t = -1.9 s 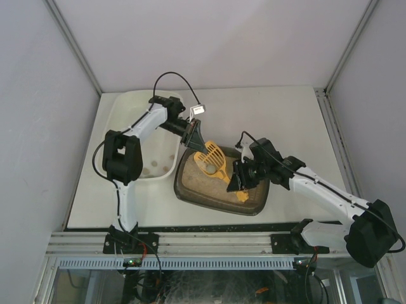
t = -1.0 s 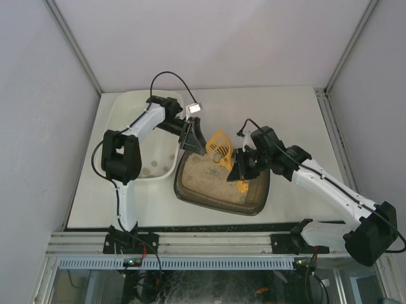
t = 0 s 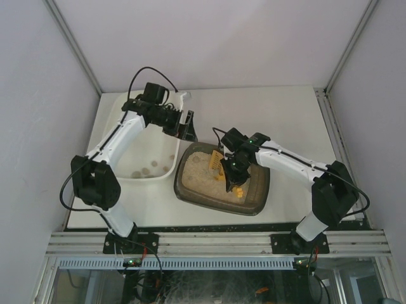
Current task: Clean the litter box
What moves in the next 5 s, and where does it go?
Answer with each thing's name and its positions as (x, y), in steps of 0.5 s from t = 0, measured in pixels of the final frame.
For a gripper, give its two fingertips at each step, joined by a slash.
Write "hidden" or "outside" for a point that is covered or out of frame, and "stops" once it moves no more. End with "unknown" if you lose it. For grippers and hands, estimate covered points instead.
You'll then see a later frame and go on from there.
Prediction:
yellow slotted litter scoop: (223, 170) (214, 168) (207, 167) (202, 165) (203, 168) (205, 170) (202, 169) (201, 167) (205, 168) (209, 168) (211, 169)
grey litter clump: (215, 173) (208, 169) (202, 166) (196, 166) (195, 168) (194, 171) (191, 169) (190, 167) (194, 167) (198, 167) (200, 169)
grey litter clump: (196, 159) (196, 159) (196, 159) (195, 159) (193, 160) (192, 161) (189, 161) (187, 161) (190, 161) (193, 161) (195, 162)
robot's left gripper: (183, 136)/(197, 140) (170, 146)/(189, 143) (171, 143)/(190, 139) (174, 142)/(192, 138) (177, 143)/(195, 138) (180, 143)/(197, 140) (181, 144)/(198, 140) (181, 144)/(198, 141) (180, 144)/(197, 141) (178, 145)/(195, 142) (175, 141)/(193, 139)
robot's right gripper: (229, 190)/(230, 190) (219, 187)/(220, 187) (208, 187)/(210, 187) (202, 185)/(203, 185) (202, 189)/(202, 189) (208, 188)/(209, 189) (203, 187)/(204, 187) (200, 187)/(201, 187) (207, 189)/(208, 189) (212, 188)/(213, 188) (214, 193)/(215, 193)

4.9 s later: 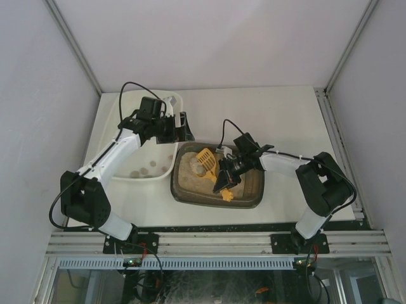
yellow slotted litter scoop: (211, 170) (212, 168) (215, 173) (209, 172) (207, 173) (208, 174) (214, 174) (210, 177) (217, 173) (213, 171) (187, 136)
grey litter clump: (200, 169) (201, 166) (205, 170) (199, 167) (198, 169) (200, 171) (206, 171) (202, 175) (208, 167) (207, 171) (181, 136)
grey litter clump: (195, 162) (196, 160) (201, 161) (197, 157) (199, 161) (204, 166) (212, 166) (209, 171) (220, 167) (214, 166) (186, 131)
robot's left gripper: (175, 141)/(194, 139) (171, 137)/(190, 135) (151, 129)/(173, 127) (140, 135)/(162, 132) (141, 135)/(162, 134) (146, 137)/(165, 137) (145, 137)/(163, 136) (146, 137)/(164, 136) (147, 137)/(165, 137) (147, 139)/(165, 139) (102, 113)/(124, 107)
robot's right gripper: (214, 192)/(214, 192) (216, 192)/(216, 192) (218, 200)/(218, 200) (209, 194)/(209, 194) (210, 190)/(210, 191) (210, 197)/(210, 197) (214, 197)/(214, 197) (212, 202)/(212, 202) (217, 195)/(217, 195) (214, 196)/(215, 196) (191, 159)/(191, 159)

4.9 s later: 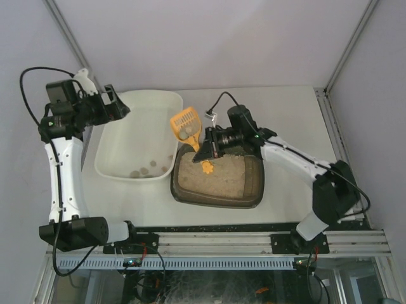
yellow slotted litter scoop: (190, 134) (169, 145) (159, 153) (168, 154) (210, 152) (256, 149) (266, 152) (276, 156) (269, 157) (257, 154) (251, 145)
dark litter tray with sand: (217, 175) (217, 175) (217, 175) (217, 175) (217, 175) (218, 176) (219, 176) (221, 177) (221, 182) (225, 174) (231, 164)
grey litter clump: (183, 135) (163, 143) hidden hidden hidden (159, 167) hidden hidden (159, 167) hidden hidden
grey litter clump: (188, 130) (164, 137) hidden hidden hidden (150, 158) hidden hidden hidden hidden hidden
grey litter clump: hidden hidden hidden hidden hidden hidden hidden hidden (226, 154) (215, 150) hidden
greenish litter clump: hidden hidden hidden hidden hidden hidden hidden hidden (240, 164) (230, 153) (223, 144)
robot's left gripper: (107, 115)/(129, 109) (89, 122)/(110, 110) (72, 121)/(95, 107) (73, 122)/(96, 110) (103, 92)/(129, 97) (189, 120)/(194, 140) (202, 140)/(201, 155) (202, 150)/(202, 151) (195, 168)/(195, 169) (196, 177)/(196, 177) (209, 179)/(209, 179)
robot's right gripper: (193, 161)/(194, 161) (174, 167)/(175, 166) (173, 169)/(174, 168) (177, 164)/(177, 163) (215, 164)/(216, 163) (250, 174)/(252, 174) (262, 180)/(263, 180) (261, 180)/(263, 180) (258, 182)/(259, 182) (252, 180)/(253, 180) (242, 166)/(243, 166)

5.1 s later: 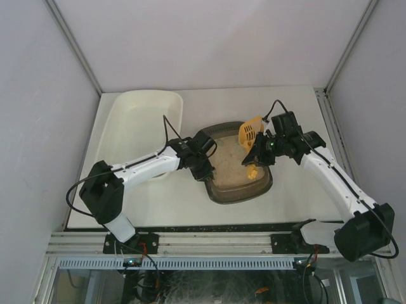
yellow slotted litter scoop: (251, 142) (250, 148) (248, 154) (243, 157) (235, 158) (229, 158) (228, 157) (237, 158) (243, 162) (245, 166) (248, 168)
dark litter tray with sand: (233, 163) (238, 164) stops
grey litter clump: hidden hidden (226, 146) (226, 146) (226, 146) (223, 147) (220, 150) (228, 150) (235, 153) (238, 157) (241, 158)
greenish litter clump: (223, 143) hidden hidden hidden hidden hidden hidden hidden hidden hidden (242, 143)
robot's left gripper: (213, 180)/(213, 180) (219, 180)/(239, 171) (197, 111)/(215, 108) (211, 129)/(225, 126) (211, 138)/(224, 133) (209, 138)/(222, 133) (208, 138)/(222, 134) (208, 138)/(221, 134) (207, 140)/(220, 136) (198, 140)/(212, 137) (185, 144)/(201, 145)
robot's right gripper: (244, 163)/(245, 164) (246, 169)/(247, 170) (244, 174)/(245, 174) (238, 170)/(240, 171) (232, 174)/(233, 174) (225, 173)/(226, 174) (219, 171)/(220, 172) (229, 172)/(230, 172) (235, 179)/(236, 180) (237, 182)/(237, 182) (235, 189)/(236, 189)

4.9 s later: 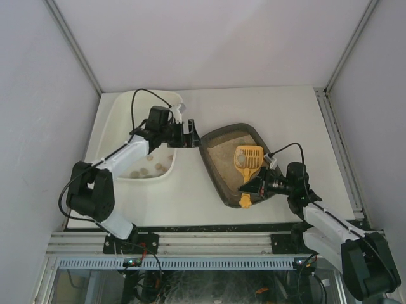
yellow slotted litter scoop: (247, 168) (249, 163) (244, 167) (245, 161) (204, 132) (164, 134) (169, 148) (165, 151) (175, 150) (237, 154) (263, 159)
grey litter clump: (241, 158) (242, 156) (237, 153) (240, 153) (200, 126) (157, 128) hidden (163, 169) (164, 169) (164, 169) hidden
robot's left gripper: (186, 144)/(202, 144) (178, 148)/(195, 149) (177, 149)/(194, 149) (165, 139)/(183, 140) (98, 104)/(117, 96) (78, 126)/(98, 115) (82, 129)/(101, 119) (86, 126)/(107, 118) (110, 107)/(130, 106) (193, 117)/(204, 125) (207, 136)/(217, 149)
robot's right gripper: (237, 189)/(237, 190) (237, 184)/(237, 184) (233, 187)/(234, 187) (234, 182)/(234, 183) (202, 157)/(202, 158) (161, 157)/(162, 157) (178, 172)/(180, 171) (181, 166)/(182, 165) (188, 164)/(189, 162) (243, 182)/(245, 181) (259, 189)/(260, 188)

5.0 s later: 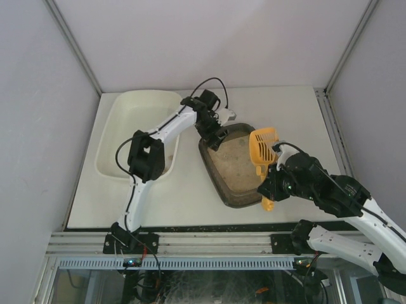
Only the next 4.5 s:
yellow slotted litter scoop: (265, 160) (261, 164) (253, 171) (242, 178) (235, 175) (228, 170) (230, 167) (235, 172) (240, 177) (244, 179)
dark litter tray with sand: (240, 165) (240, 168) (239, 177) stops
greenish litter clump: (242, 143) (239, 145) (230, 153) (228, 156) (227, 156) (225, 155) (224, 156) (228, 162) (232, 168) (235, 171)
robot's left gripper: (208, 137)/(217, 150) (208, 138)/(215, 151) (196, 161)/(209, 168) (196, 159)/(210, 164) (198, 158)/(212, 162) (199, 155)/(212, 158) (199, 155)/(212, 158) (199, 155)/(212, 158) (198, 156)/(211, 159) (193, 161)/(204, 166)
robot's right gripper: (259, 189)/(260, 189) (258, 189)/(260, 189) (249, 193)/(250, 194) (241, 196)/(242, 196) (236, 191)/(237, 192) (222, 185)/(224, 185) (224, 186)/(225, 186) (231, 188)/(232, 188) (235, 192)/(236, 193) (236, 203)/(236, 204)

